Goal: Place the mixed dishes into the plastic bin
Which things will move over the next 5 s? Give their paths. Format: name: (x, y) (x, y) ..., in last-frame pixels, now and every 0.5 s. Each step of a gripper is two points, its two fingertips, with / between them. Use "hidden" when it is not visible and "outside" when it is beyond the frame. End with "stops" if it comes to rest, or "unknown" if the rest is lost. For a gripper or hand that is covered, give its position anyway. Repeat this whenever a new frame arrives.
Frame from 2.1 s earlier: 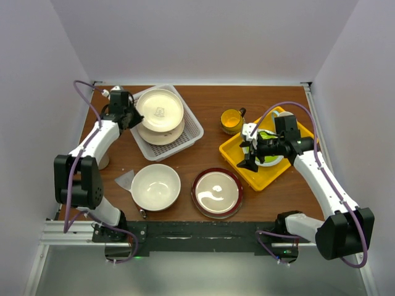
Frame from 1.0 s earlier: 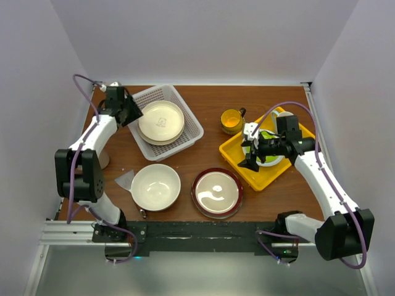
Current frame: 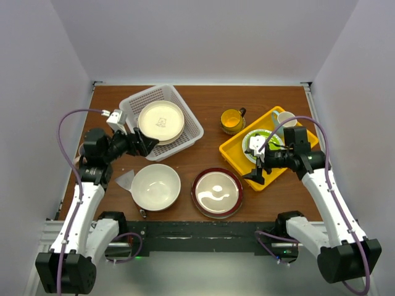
robot's right gripper: (242, 176)/(245, 153) (241, 179)/(243, 156) (241, 179)/(242, 156) (241, 181)/(241, 158) (239, 183)/(237, 160) (238, 186)/(235, 163) (238, 183)/(234, 160) (226, 182)/(219, 163) (215, 177)/(211, 164) (210, 171)/(210, 169) (211, 171)/(211, 170)

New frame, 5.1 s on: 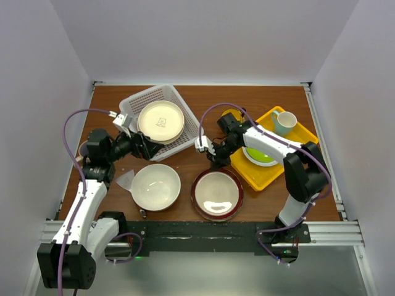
red-rimmed plate: (217, 194) (218, 191) (220, 189) (220, 187) (220, 187) (221, 186) (221, 184) stops
robot's left gripper: (150, 138)/(163, 144) (153, 140)/(165, 146) (163, 145)/(174, 153) (166, 147)/(178, 156) (169, 150)/(180, 159) (174, 153)/(185, 163) (187, 160)/(201, 171) (189, 161)/(204, 172) (190, 162)/(205, 174) (192, 164)/(207, 176) (199, 167)/(211, 176)
robot's right gripper: (211, 169)/(211, 169) (214, 167)/(214, 166) (218, 164)/(218, 164) (219, 162)/(219, 162) (219, 162)/(219, 162) (220, 161)/(220, 161) (221, 160)/(221, 159) stops

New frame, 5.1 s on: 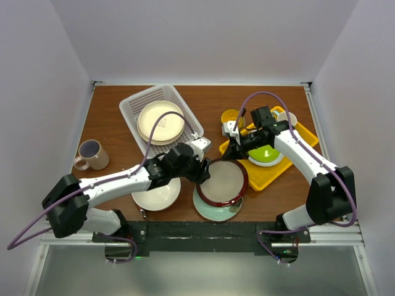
red-rimmed plate: (222, 183) (222, 181) (219, 181) (213, 175) (205, 165) (190, 147) (173, 125) (165, 119) (160, 114) stops
robot's left gripper: (201, 169)/(210, 176) (205, 171)/(208, 173) (203, 170)/(205, 172) (195, 164)/(198, 166) (184, 157)/(187, 158) (168, 143)/(171, 144) (151, 126)/(154, 126) (143, 121)/(145, 120) (141, 116)/(143, 115) stops
robot's right gripper: (222, 158)/(222, 158) (223, 157)/(223, 157) (223, 157)/(223, 156) (228, 161)/(226, 141) (234, 156)/(234, 135) (236, 154)/(237, 132) stops

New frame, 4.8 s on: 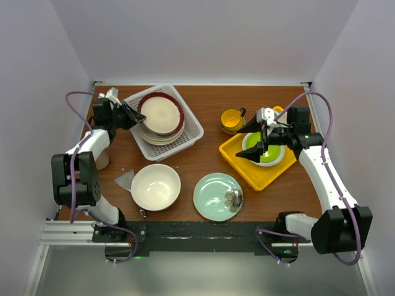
red-rimmed plate: (160, 114) (161, 116) (164, 126) stops
robot's left gripper: (143, 118)/(145, 116) (140, 114)/(144, 112) (135, 111)/(141, 107) (129, 105)/(139, 101) (123, 103)/(137, 98) (129, 107)/(147, 108) (141, 130)/(158, 135) (138, 129)/(157, 134) stops
robot's right gripper: (236, 154)/(237, 132) (236, 154)/(237, 132) (236, 154)/(237, 132) (236, 154)/(237, 132) (237, 153)/(238, 131) (236, 154)/(238, 132) (230, 165)/(228, 145) (217, 173)/(210, 153) (212, 182)/(204, 165) (213, 183)/(207, 171) (213, 181)/(209, 173)

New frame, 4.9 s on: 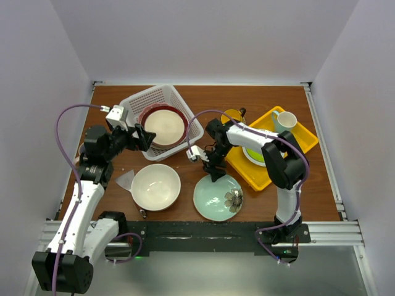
teal flower plate: (218, 197) (218, 200) (218, 202) (218, 199) (219, 194) (219, 189) (220, 185) (220, 184) (220, 183) (220, 181) (221, 179)
robot's left gripper: (136, 128)/(155, 133) (136, 129)/(155, 134) (139, 129)/(157, 135) (150, 132)/(164, 140) (162, 138)/(174, 148) (176, 147)/(188, 158) (184, 154)/(198, 166) (188, 158)/(202, 171) (190, 160)/(204, 173) (197, 166)/(210, 178) (205, 172)/(205, 172)
robot's right gripper: (213, 181)/(209, 172) (212, 180)/(210, 175) (211, 181)/(211, 180) (212, 176)/(212, 176) (215, 170)/(215, 169) (219, 164)/(219, 164) (220, 163)/(220, 163) (220, 163)/(220, 162) (221, 161)/(221, 161) (222, 160)/(222, 159) (222, 158)/(222, 158)

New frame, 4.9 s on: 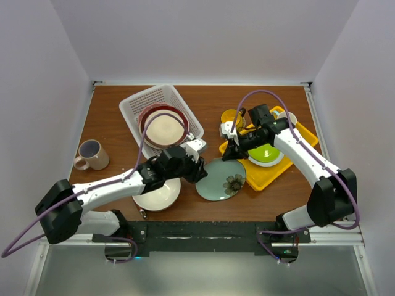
teal flower plate: (220, 179) (222, 178) (213, 172) (198, 153) (180, 128) (167, 119) (164, 119) (164, 120) (165, 121) (165, 125) (165, 127)
robot's left gripper: (203, 170)/(207, 173) (205, 170)/(206, 171) (196, 166)/(196, 166) (179, 154)/(179, 154) (163, 133)/(163, 133) (148, 122)/(148, 122) (148, 125)/(149, 125) (148, 125)/(149, 125) (149, 124)/(149, 124) (145, 125)/(150, 122) (135, 117)/(147, 112)
robot's right gripper: (222, 158)/(222, 158) (223, 157)/(223, 155) (233, 158)/(233, 136) (239, 150)/(243, 129) (239, 146)/(245, 124) stops

